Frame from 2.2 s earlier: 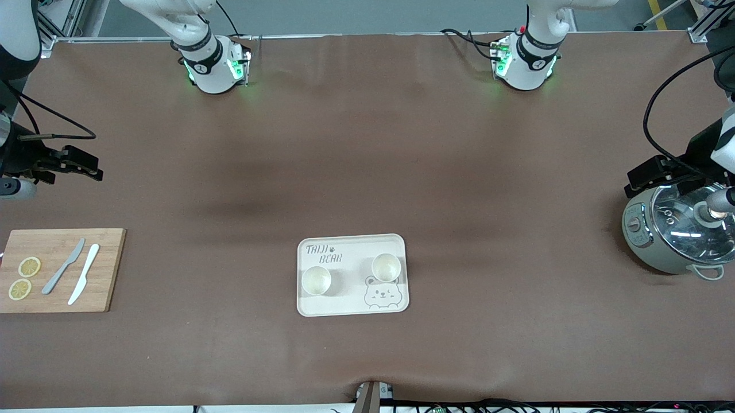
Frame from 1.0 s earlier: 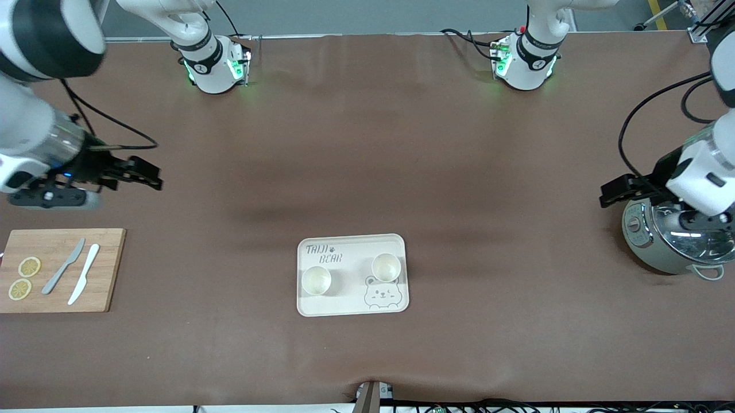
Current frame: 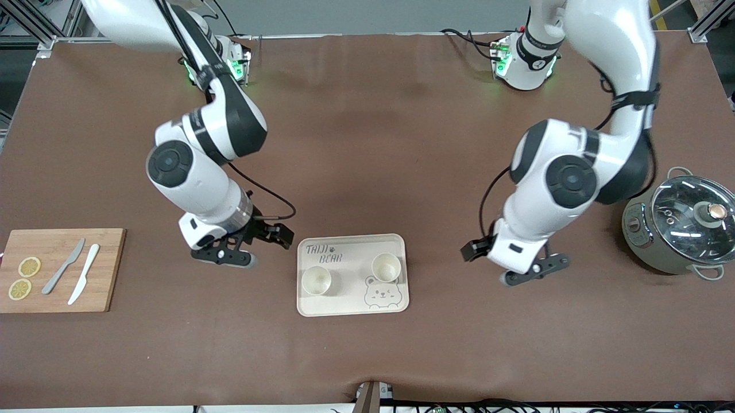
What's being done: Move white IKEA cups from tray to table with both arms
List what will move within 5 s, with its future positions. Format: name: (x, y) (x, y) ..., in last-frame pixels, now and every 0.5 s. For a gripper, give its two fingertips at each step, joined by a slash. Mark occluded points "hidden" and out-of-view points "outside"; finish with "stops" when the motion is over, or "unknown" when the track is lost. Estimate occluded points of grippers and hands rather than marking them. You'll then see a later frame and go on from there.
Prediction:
white cup: (317, 281) (317, 281) (317, 281) (317, 281) (317, 281) (316, 281) (314, 280) (310, 280) (278, 272) (220, 274) (177, 280)
white cup: (386, 268) (386, 268) (386, 268) (386, 268) (386, 268) (392, 270) (412, 274) (433, 278) (478, 285) (518, 291) (551, 297)
robot's left gripper: (472, 257)/(507, 245) (428, 275)/(458, 259) (398, 273)/(425, 257) (386, 272)/(413, 257) (385, 272)/(407, 259) (398, 272)/(400, 271) (411, 272)/(412, 271) (445, 273)/(445, 272) (492, 281)/(493, 280) (537, 285)/(539, 285) (564, 297)/(565, 297)
robot's right gripper: (252, 240)/(286, 244) (265, 266)/(297, 270) (275, 275)/(305, 279) (285, 278)/(315, 281) (289, 279)/(317, 281) (300, 281)/(310, 282) (305, 282)/(306, 282) (305, 282)/(306, 282) (269, 273)/(270, 273) (206, 276)/(208, 276) (165, 283)/(166, 283)

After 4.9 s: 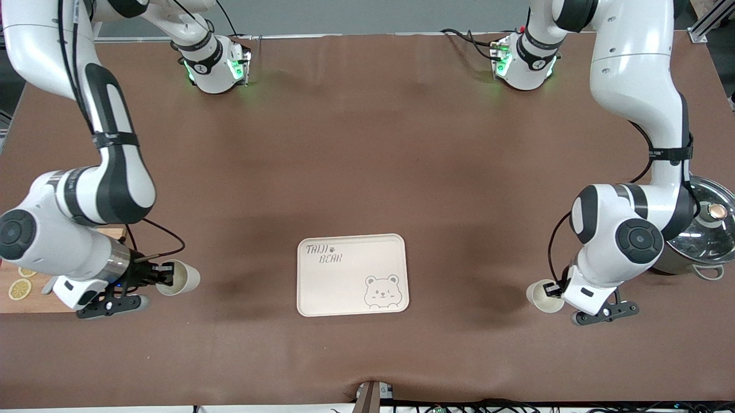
white cup: (178, 278) (175, 288) (191, 301) stops
white cup: (546, 296) (572, 299) (580, 297) stops
robot's left gripper: (559, 295)/(561, 295) (586, 300)/(587, 300) (591, 298)/(593, 298) (583, 300)/(604, 297) (586, 303)/(622, 300) (596, 279)/(636, 276) (611, 244)/(655, 241) (629, 205)/(676, 203) (637, 204)/(684, 202) (650, 204)/(698, 202) (647, 204)/(695, 201)
robot's right gripper: (168, 282)/(170, 282) (166, 295)/(167, 295) (184, 306)/(185, 305) (182, 307)/(187, 305) (167, 311)/(194, 302) (156, 306)/(187, 295) (123, 274)/(158, 263) (62, 190)/(107, 182) (59, 167)/(104, 163) (51, 169)/(95, 166) (51, 171)/(96, 168)

